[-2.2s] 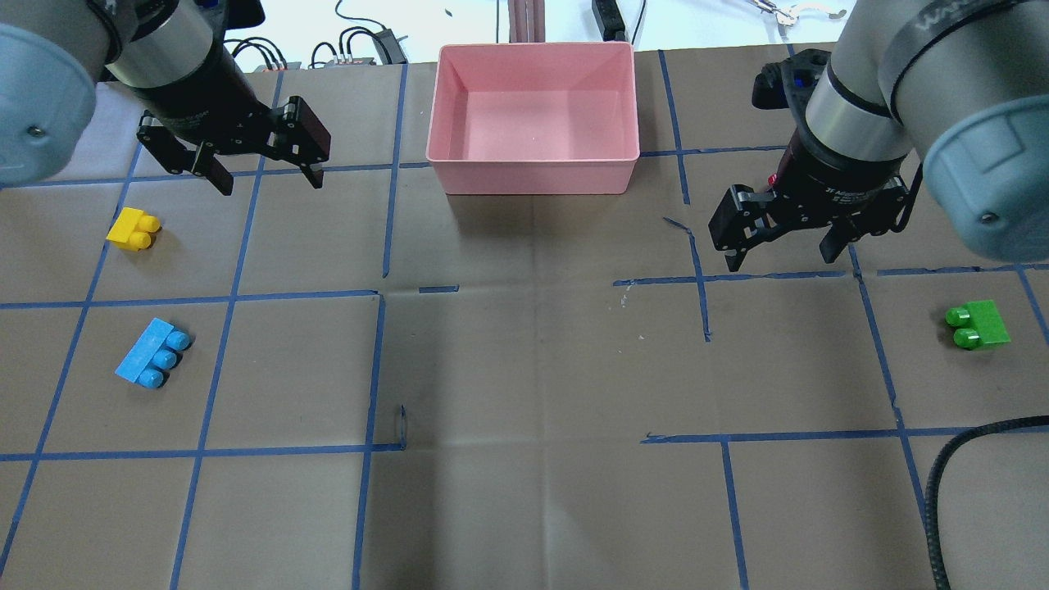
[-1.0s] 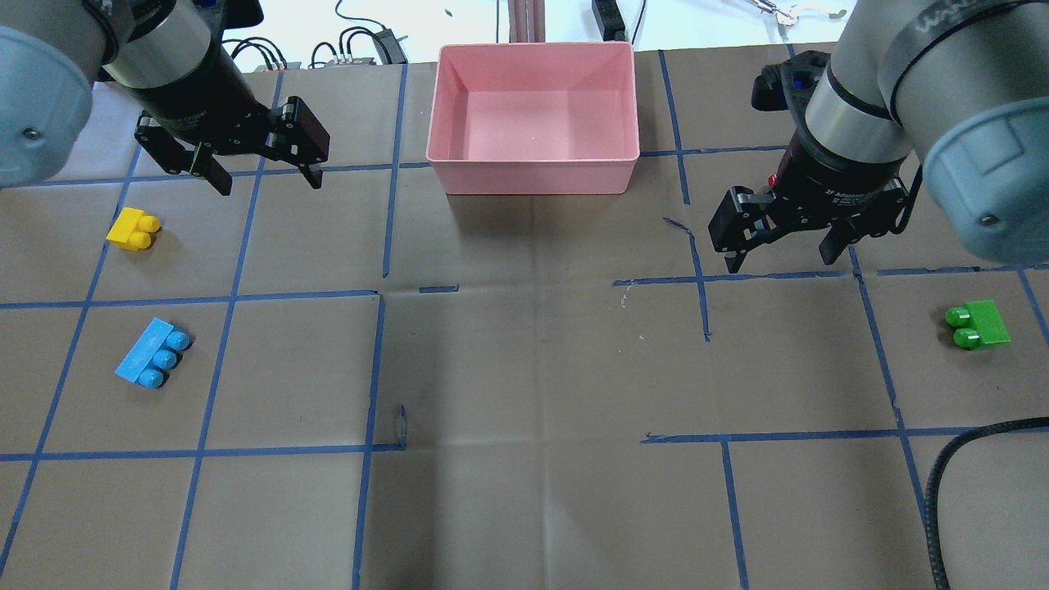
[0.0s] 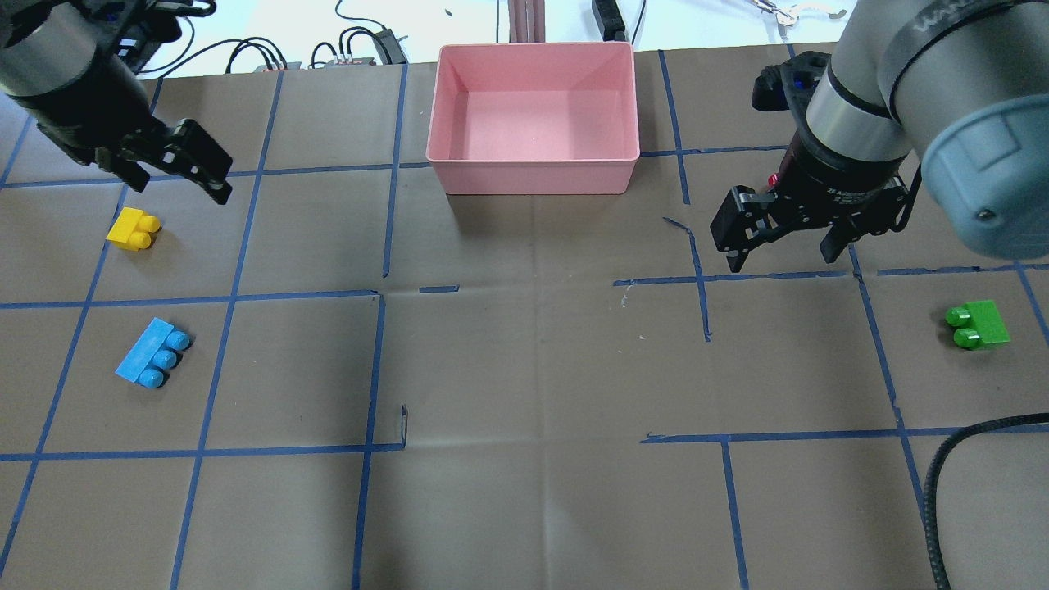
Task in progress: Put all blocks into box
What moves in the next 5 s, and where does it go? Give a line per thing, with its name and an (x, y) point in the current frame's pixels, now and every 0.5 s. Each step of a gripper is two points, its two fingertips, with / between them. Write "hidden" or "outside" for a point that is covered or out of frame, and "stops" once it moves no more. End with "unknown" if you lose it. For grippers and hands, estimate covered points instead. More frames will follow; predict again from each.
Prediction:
robot's left gripper: (113, 198)/(185, 211) outside/(59, 280) outside/(48, 309) (23, 292)/(78, 312) (71, 295)/(121, 310) (117, 313)/(166, 326) (142, 331)/(189, 345) (138, 331)/(185, 346) (136, 331)/(183, 347) (135, 331)/(180, 349) (137, 341)/(170, 354)
robot's right gripper: (740, 264)/(824, 253) (841, 252)/(921, 237) (951, 271)/(1028, 261) (977, 273)/outside (950, 281)/(1021, 276) (948, 281)/(1015, 278) (938, 294)/(1001, 292) (940, 309)/(1004, 306) (938, 317)/(1000, 313) stops

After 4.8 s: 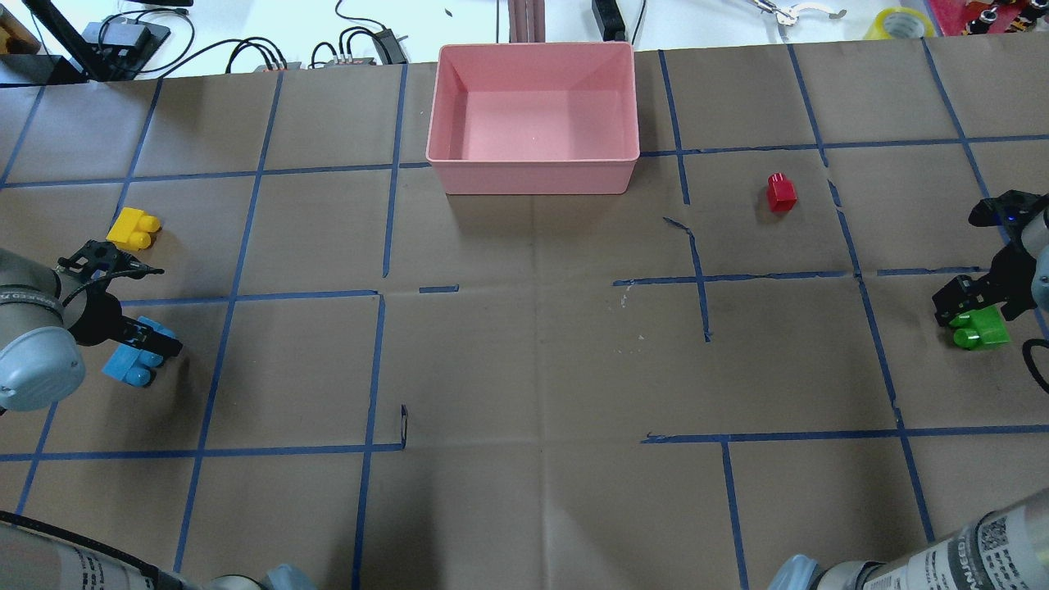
blue block: (139, 351) (134, 349) (110, 311) (94, 229) (107, 162) (266, 121) (408, 92) (483, 100) (487, 141) stops
green block: (977, 325) (977, 326) (992, 321) (1024, 303) (1046, 264) (954, 136) (874, 100) (764, 75) (674, 66) (643, 64) (598, 66)
robot's left gripper: (136, 337)/(175, 353) (134, 340)/(163, 353) (111, 301)/(142, 316) (95, 202)/(125, 220) (141, 139)/(177, 153) (259, 112)/(300, 118) (398, 87)/(439, 87) (465, 94)/(502, 91) (456, 82)/(509, 77) (379, 52)/(438, 49) (263, 60)/(321, 64)
robot's right gripper: (943, 322)/(1003, 318) (947, 324)/(994, 321) (962, 320)/(1005, 316) (1001, 296)/outside (1011, 206)/outside (928, 124)/(979, 138) (842, 88)/(890, 104) (744, 63)/(785, 82) (652, 54)/(692, 74) (622, 52)/(662, 73) (564, 58)/(602, 78)

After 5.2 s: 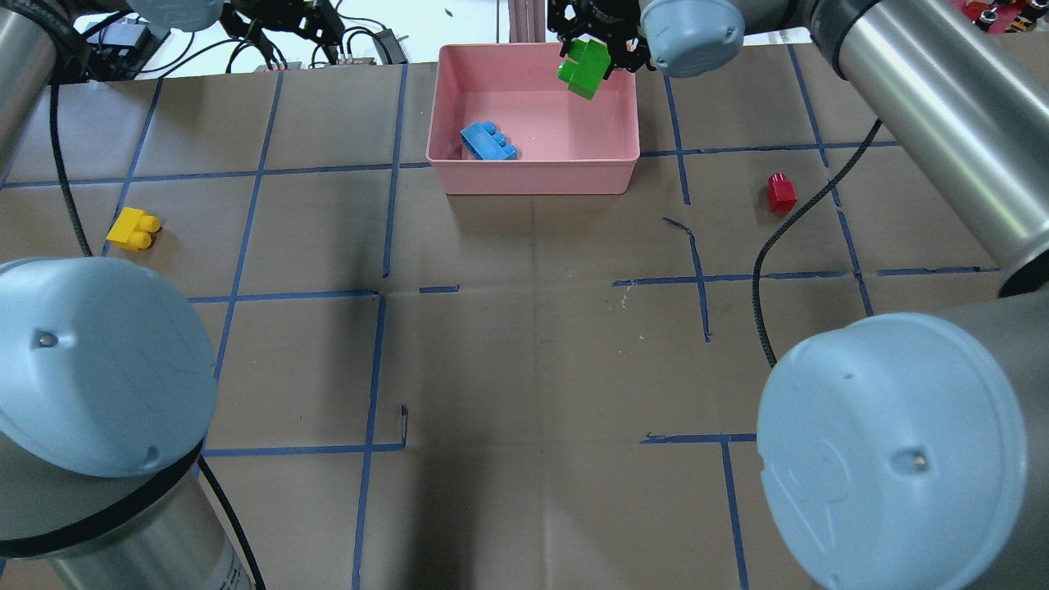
green block: (584, 67) (551, 87) (546, 75) (557, 127) stops
yellow block: (133, 228) (133, 228) (133, 228) (133, 228) (133, 228) (133, 228) (133, 228) (133, 227) (128, 218) (122, 187) (129, 139)
robot's left gripper: (223, 76)/(280, 83) (117, 149)/(167, 157) (62, 215)/(106, 222) (86, 229)/(132, 236) (95, 220)/(141, 228) (106, 225)/(150, 232) (115, 232)/(158, 238) (122, 233)/(156, 239) (121, 229)/(150, 234) (107, 186)/(137, 193) (163, 110)/(197, 114)
robot's right gripper: (549, 72)/(586, 90) (535, 76)/(571, 94) (533, 64)/(568, 83) (539, 54)/(592, 79) (615, 50)/(672, 73) (713, 118)/(776, 134) (756, 188)/(820, 197) (781, 188)/(844, 193) (774, 176)/(833, 177) (766, 188)/(823, 186) (757, 193)/(812, 192)

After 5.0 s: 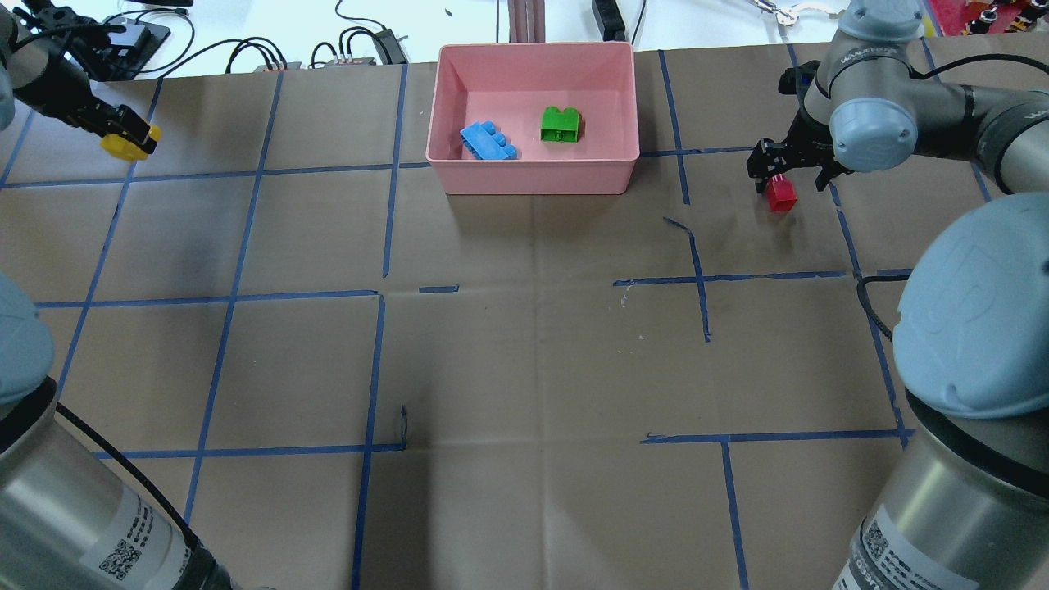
yellow block: (129, 139) (319, 95) (426, 85) (485, 100) (524, 113) stops
red block: (782, 192) (782, 192) (782, 193) (790, 193) (800, 168) (779, 88) (703, 25) (620, 5) (551, 66) (543, 98) (538, 118)
robot's left gripper: (163, 110)/(197, 114) (320, 87)/(357, 81) (429, 97)/(465, 88) (469, 107)/(507, 97) (431, 81)/(485, 69) (301, 61)/(367, 55) (253, 133)/(327, 132) (242, 169)/(319, 172) stops
robot's right gripper: (757, 193)/(812, 192) (755, 197)/(809, 197) (764, 204)/(799, 204) (778, 204)/(799, 204) (796, 180)/(818, 179) (770, 96)/(794, 97) (683, 30)/(706, 34) (595, 11)/(616, 17) (540, 74)/(560, 79) (531, 106)/(554, 111) (531, 71)/(589, 86)

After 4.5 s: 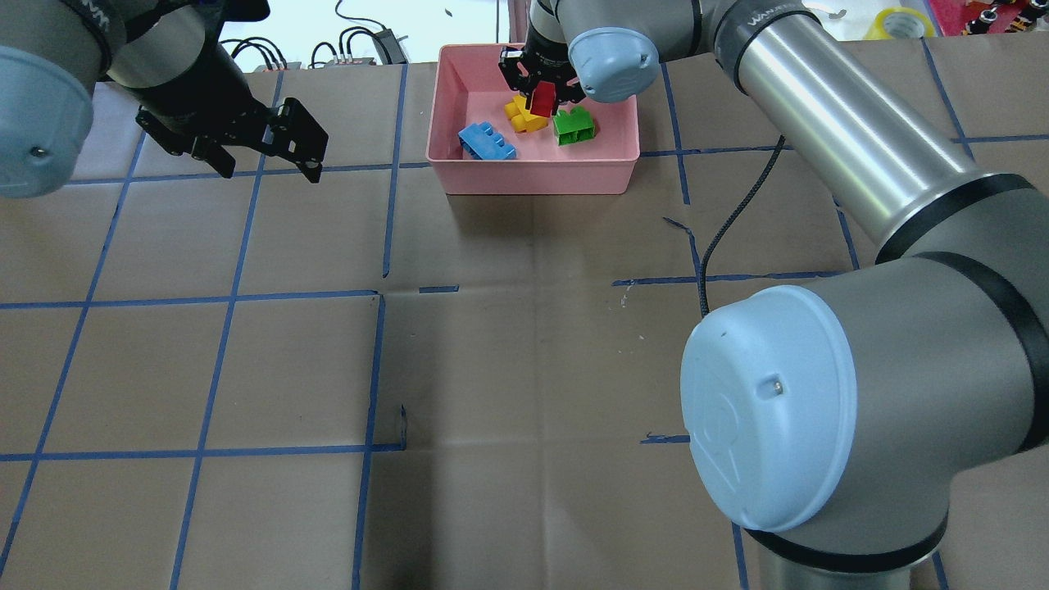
red block: (543, 98) (538, 118) (533, 138) stops
robot's right gripper: (531, 106)/(554, 111) (531, 71)/(589, 86) (623, 49)/(686, 66) (686, 96)/(758, 103) (704, 152)/(783, 154) (734, 179)/(823, 180) (736, 190)/(828, 192) (731, 214)/(820, 216) (730, 202)/(818, 203) stops

